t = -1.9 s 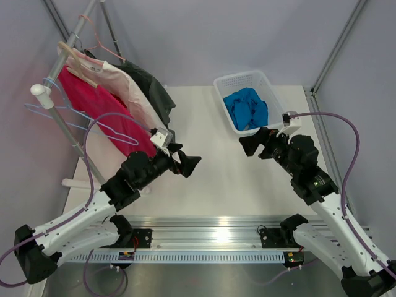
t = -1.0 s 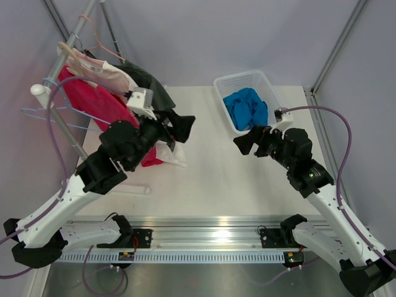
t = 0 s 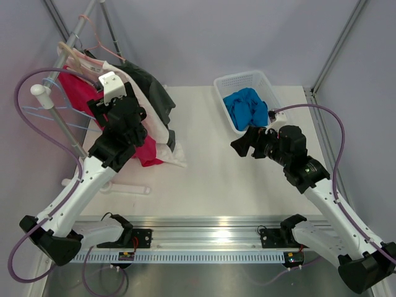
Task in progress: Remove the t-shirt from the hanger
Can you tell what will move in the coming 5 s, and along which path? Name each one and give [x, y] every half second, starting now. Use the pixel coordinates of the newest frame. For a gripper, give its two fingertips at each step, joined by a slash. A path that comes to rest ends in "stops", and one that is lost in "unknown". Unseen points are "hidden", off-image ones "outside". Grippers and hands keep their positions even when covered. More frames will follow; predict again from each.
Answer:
red t-shirt: [109, 118] [109, 118] [110, 119] [108, 122] [108, 127] [109, 132] [108, 134] [111, 140] [117, 149] [128, 157] [139, 165]
beige hanger: [90, 87] [90, 86] [89, 85] [84, 84] [82, 88] [81, 91] [79, 93] [87, 100] [102, 115] [125, 127] [143, 136]
white Coca-Cola t-shirt: [128, 109] [128, 111] [128, 111] [127, 111] [127, 111] [127, 111] [127, 111] [126, 110] [126, 110] [130, 109] [137, 108]
blue wire hanger: [75, 116] [75, 116] [76, 117] [75, 119] [75, 121] [74, 122] [71, 124] [71, 124] [72, 124] [75, 124] [80, 121]
robot's left gripper: [98, 106]/[120, 95] [96, 106]/[108, 99] [102, 103]/[103, 102] [89, 103]/[91, 102] [89, 107]/[90, 107] [91, 111]/[92, 111] [87, 116]/[88, 116] [93, 122]/[95, 122] [100, 135]/[102, 135] [120, 149]/[121, 150] [131, 160]/[132, 160]
robot's right gripper: [232, 143]/[250, 142] [233, 143]/[250, 142] [233, 143]/[251, 142] [232, 143]/[250, 143] [232, 143]/[249, 142] [231, 143]/[248, 142] [230, 143]/[248, 142] [230, 143]/[248, 142] [229, 144]/[247, 143] [229, 144]/[245, 140] [226, 151]/[236, 137]

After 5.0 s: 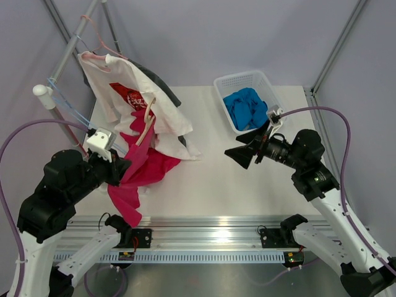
red t-shirt: [139, 165] [147, 171] [154, 177] [179, 172] [192, 165] [205, 162] [209, 161] [212, 163] [222, 164] [228, 157] [232, 155]
beige hanger: [143, 136] [156, 153] [171, 164] [196, 149] [213, 137] [228, 138] [232, 139] [243, 137] [250, 135] [257, 132] [259, 129]
white Coca-Cola t-shirt: [137, 108] [133, 105] [123, 103] [122, 104] [120, 104] stops
blue wire hanger: [80, 121] [80, 122] [80, 122] [80, 121] [78, 119] [79, 118] [76, 118] [76, 118] [72, 117] stops
robot's left gripper: [131, 161]/[132, 161] [141, 173]/[141, 174] [150, 183]/[150, 183] [172, 165]/[172, 165] [185, 153]/[185, 153] [191, 157]/[191, 158] [196, 158]/[196, 158] [192, 152]/[199, 168] [189, 162]/[190, 162] [181, 158]/[188, 167] [176, 157]/[188, 173]
robot's right gripper: [226, 150]/[236, 137] [227, 156]/[235, 139] [228, 163]/[234, 145] [229, 146]/[240, 132] [224, 130]/[237, 119] [213, 130]/[227, 118] [220, 126]/[222, 125] [229, 124]/[232, 122] [239, 120]/[242, 118] [245, 118]/[248, 117] [254, 111]/[257, 110]

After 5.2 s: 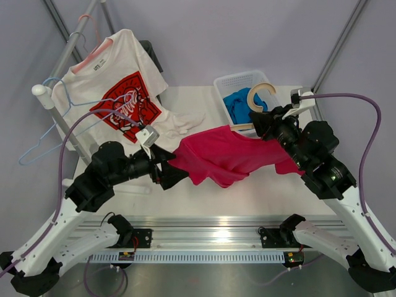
red t-shirt: [234, 155] [228, 163] [227, 161] [231, 157] [236, 159] [245, 165] [243, 169] [241, 170] [238, 168] [232, 161] [230, 158]
beige hanger: [260, 128] [255, 132] [263, 131] [280, 127] [277, 121] [250, 122] [233, 141] [227, 142] [220, 139] [202, 138] [197, 136]
robot's left gripper: [176, 156]/[189, 172] [177, 158]/[187, 177] [181, 167]/[181, 167] [165, 156]/[165, 156] [176, 157]/[176, 157] [180, 149]/[195, 164] [193, 134]/[205, 149] [209, 144]/[210, 145] [206, 143]/[207, 143] [190, 141]/[191, 141] [185, 139]/[185, 140]
robot's right gripper: [251, 112]/[254, 111] [243, 120]/[246, 118] [252, 115]/[256, 114] [278, 109]/[282, 109] [279, 101]/[283, 102] [250, 103]/[254, 102] [228, 123]/[231, 122] [222, 123]/[225, 121] [214, 125]/[232, 117] [221, 139]/[239, 127] [219, 158]/[232, 150]

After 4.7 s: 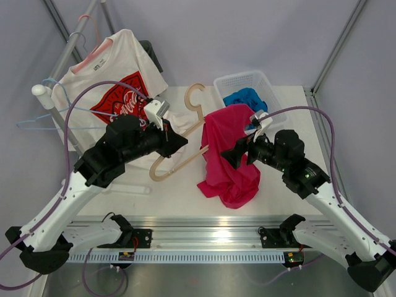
red t-shirt: [230, 158] [230, 157] [237, 156] [256, 154] [259, 162] [259, 166] stops
beige hanger: [199, 135] [197, 136] [189, 141] [173, 151] [163, 145] [145, 139] [127, 128] [119, 120] [110, 124] [102, 130] [107, 125]
robot's left gripper: [187, 139]/[187, 140] [184, 140]/[185, 140] [176, 149]/[176, 150] [159, 157]/[159, 158] [157, 152]/[157, 152] [135, 151]/[135, 151] [130, 132]/[131, 132] [122, 128]/[123, 127] [112, 134]/[113, 134] [103, 138]/[104, 138] [112, 134]/[112, 134]
robot's right gripper: [221, 152]/[237, 141] [224, 150]/[229, 148] [257, 122]/[257, 122] [284, 126]/[284, 126] [268, 140]/[286, 150] [264, 138]/[284, 146] [263, 139]/[285, 146] [262, 140]/[283, 146] [263, 138]/[285, 144] [261, 139]/[283, 145] [260, 141]/[281, 145]

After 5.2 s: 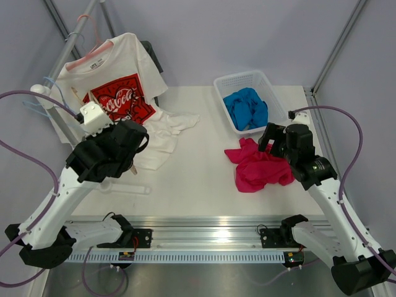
beige hanger: [106, 125] [109, 111] [105, 101] [96, 90] [91, 96] [90, 96] [79, 96] [75, 98] stops
blue wire hanger: [72, 118] [71, 114] [67, 110] [57, 108] [65, 120] [67, 121] [68, 121] [69, 120] [72, 118] stops
robot's left gripper: [110, 133]/[110, 133] [111, 119]/[112, 119] [108, 109]/[108, 109] [98, 100]/[99, 99] [95, 103]/[95, 103] [98, 104]/[99, 103] [97, 112]/[119, 96] [108, 113]/[136, 106] [110, 126]/[133, 123] [107, 129]/[131, 125] [118, 127]/[131, 125]
robot's right gripper: [260, 140]/[282, 145] [262, 135]/[284, 139] [263, 135]/[285, 139] [263, 134]/[285, 139] [265, 134]/[288, 138] [266, 134]/[288, 138] [266, 135]/[289, 138] [260, 137]/[282, 139] [250, 145]/[270, 147] [246, 144]/[265, 146] [245, 146]/[264, 147]

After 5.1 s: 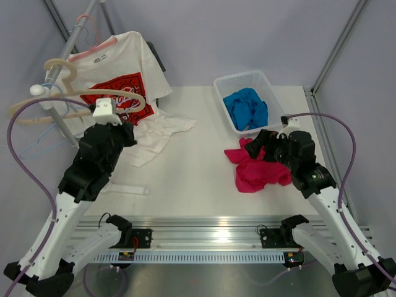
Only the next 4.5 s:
red t-shirt: [259, 166] [259, 166] [259, 166] [259, 166] [259, 166] [259, 166] [258, 166] [257, 166] [264, 148] [278, 118]
robot's left gripper: [132, 123]/[133, 123] [144, 109]/[144, 109] [146, 94]/[146, 94] [130, 94]/[130, 94] [135, 102]/[135, 102] [174, 116]/[197, 127] [183, 158]/[202, 168] [179, 163]/[198, 173] [177, 165]/[195, 174] [177, 166]/[196, 175]
robot's right gripper: [245, 145]/[264, 146] [244, 144]/[262, 144] [245, 143]/[263, 143] [244, 145]/[262, 145] [245, 145]/[263, 145] [251, 145]/[269, 148] [261, 156]/[279, 168] [263, 163]/[277, 178] [267, 165]/[267, 165] [286, 86]/[286, 86]

